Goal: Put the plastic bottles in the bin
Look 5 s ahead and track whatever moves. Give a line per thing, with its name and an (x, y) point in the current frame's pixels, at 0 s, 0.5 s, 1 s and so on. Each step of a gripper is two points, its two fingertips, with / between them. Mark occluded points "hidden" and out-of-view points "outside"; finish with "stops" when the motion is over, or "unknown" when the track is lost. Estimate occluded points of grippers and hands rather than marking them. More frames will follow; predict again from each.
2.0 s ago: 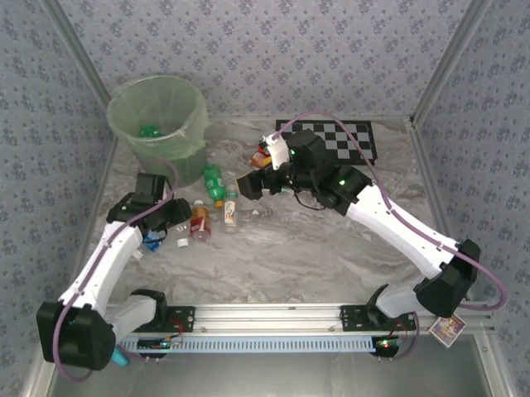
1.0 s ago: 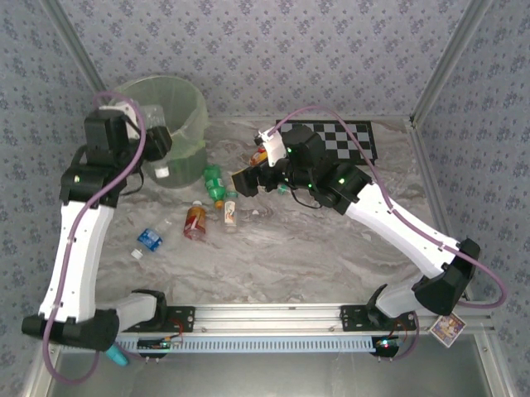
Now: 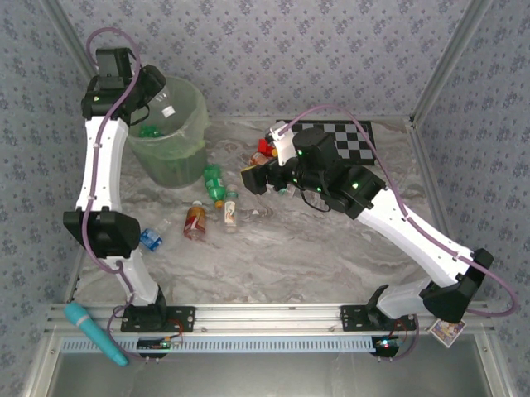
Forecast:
clear bottle with white cap: (158, 89) (163, 123) (169, 123) stops
clear bottle with blue label: (153, 237) (153, 237) (153, 237) (153, 237) (153, 237) (153, 237) (163, 236) (173, 234) (178, 227) (178, 227) (172, 223)
dark green bottle: (150, 133) (146, 133) (140, 129) stops
robot's left gripper: (144, 91)/(155, 79) (145, 96)/(164, 72) (138, 96)/(160, 72) (120, 135)/(143, 110) (114, 202)/(136, 176) (122, 233)/(138, 206) (140, 248)/(155, 222) (159, 245)/(177, 226) (164, 236)/(183, 220) (168, 240)/(190, 224) (167, 236)/(183, 224)
robot's right gripper: (245, 171)/(273, 154) (248, 171)/(276, 154) (248, 172)/(276, 155) (242, 174)/(269, 156) (234, 180)/(259, 162) (233, 179)/(260, 161) (236, 179)/(262, 160) (232, 183)/(258, 164) stops

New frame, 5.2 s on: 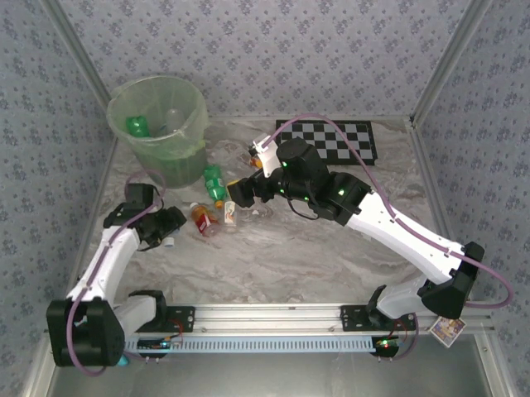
clear bottle with blue label: (168, 221) (148, 180) (136, 120) (128, 88) (139, 102) (155, 125) stops
robot's left gripper: (162, 235)/(179, 222) (144, 201)/(161, 187) (137, 142)/(153, 126) (122, 110)/(137, 93) (127, 115)/(144, 99) (120, 116)/(144, 94) (131, 112)/(156, 91) (161, 136)/(186, 119) (179, 194)/(203, 180) (187, 224)/(207, 207) (193, 230)/(212, 214)
robot's right gripper: (231, 184)/(257, 165) (225, 180)/(252, 160) (223, 170)/(250, 150) (228, 169)/(255, 148) (231, 166)/(260, 146) (233, 164)/(261, 145) (233, 166)/(261, 147) (239, 174)/(267, 157) (243, 173)/(272, 157) (239, 177)/(266, 160) (234, 184)/(261, 167)

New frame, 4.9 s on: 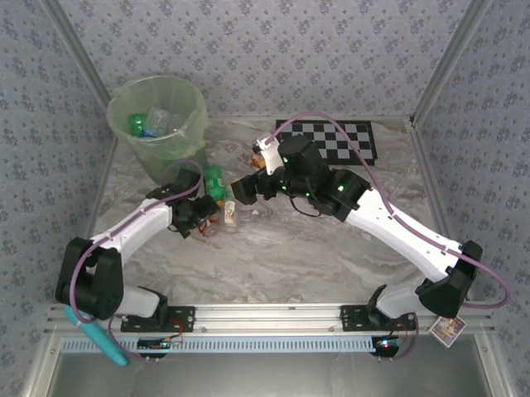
amber bottle with red label: (203, 219) (201, 220) (198, 213) (186, 181) (167, 133) (154, 99) (164, 96) (168, 109) stops
robot's left gripper: (192, 228)/(212, 211) (195, 234)/(211, 221) (194, 229)/(208, 218) (188, 207)/(204, 198) (163, 154)/(180, 142) (148, 113)/(161, 98) (156, 105)/(171, 83) (153, 111)/(171, 86) (154, 132)/(176, 109) (167, 154)/(192, 140) (193, 190)/(218, 182)
robot's right gripper: (234, 183)/(261, 166) (232, 183)/(259, 166) (231, 181)/(258, 164) (225, 177)/(251, 161) (224, 178)/(250, 161) (230, 175)/(258, 157) (233, 174)/(261, 157) (231, 175)/(260, 158) (220, 173)/(248, 156) (213, 172)/(241, 156) (231, 170)/(262, 156)

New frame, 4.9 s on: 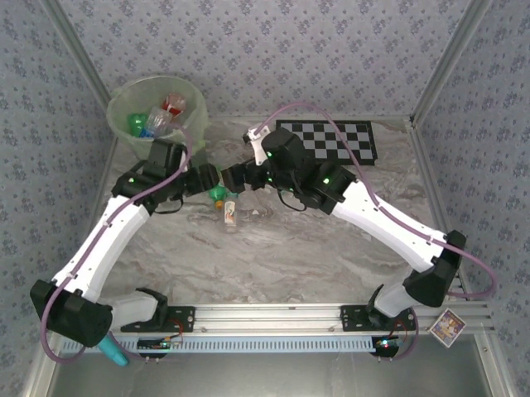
clear square bottle with white and green label: (230, 210) (230, 210) (231, 209) (231, 208) (229, 200) (222, 166) (191, 136) (153, 115) (131, 106) (130, 105) (141, 104)
robot's left gripper: (188, 186)/(212, 177) (210, 208)/(234, 202) (221, 217)/(245, 214) (222, 219)/(243, 217) (224, 217)/(241, 216) (220, 192)/(238, 189) (189, 155)/(207, 148) (146, 135)/(160, 121) (139, 119)/(144, 100) (143, 117)/(139, 97) (157, 117)/(143, 85)
robot's right gripper: (227, 171)/(257, 156) (245, 169)/(277, 158) (254, 167)/(286, 158) (254, 168)/(287, 158) (254, 167)/(286, 157) (253, 164)/(285, 155) (249, 164)/(281, 154) (248, 165)/(280, 154) (250, 165)/(282, 154) (254, 162)/(286, 152) (257, 164)/(289, 154)

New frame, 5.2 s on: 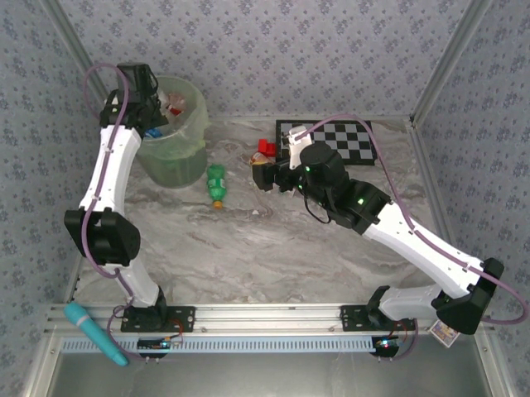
robot's left gripper: (155, 113)/(141, 80) (140, 99)/(127, 66) (132, 79)/(127, 44) (141, 99)/(143, 67) (135, 82)/(142, 50) (146, 93)/(155, 65) (137, 82)/(149, 52) (143, 126)/(163, 99) (135, 156)/(160, 135) (133, 177)/(160, 157) (134, 183)/(161, 163)
robot's right gripper: (258, 163)/(290, 153) (256, 164)/(288, 154) (254, 165)/(286, 154) (254, 165)/(286, 154) (254, 166)/(286, 156) (254, 166)/(286, 157) (254, 166)/(286, 156) (247, 173)/(277, 166) (231, 182)/(253, 180) (224, 190)/(239, 190) (214, 205)/(230, 205)

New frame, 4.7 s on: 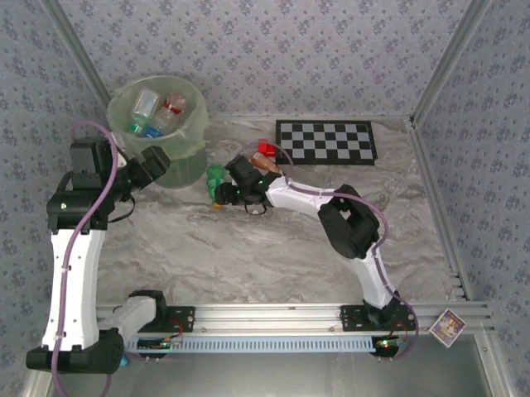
green bottle with orange cap: (216, 184) (216, 184) (217, 184) (232, 167) (224, 163) (217, 162) (213, 161) (185, 138) (153, 114) (143, 115) (141, 124)
robot's left gripper: (134, 179)/(161, 159) (133, 185)/(161, 165) (135, 185)/(162, 165) (152, 168)/(172, 147) (192, 150)/(208, 135) (200, 150)/(217, 137) (207, 150)/(220, 142) (177, 132)/(189, 121) (124, 95)/(139, 83) (128, 110)/(140, 94) (106, 117)/(127, 90)
robot's right gripper: (220, 197)/(235, 197) (214, 207)/(229, 206) (217, 206)/(224, 205) (233, 193)/(240, 192) (233, 183)/(241, 179) (225, 186)/(232, 182) (219, 187)/(233, 178) (226, 177)/(256, 161) (250, 163)/(282, 151) (262, 158)/(293, 148) (264, 157)/(295, 147)

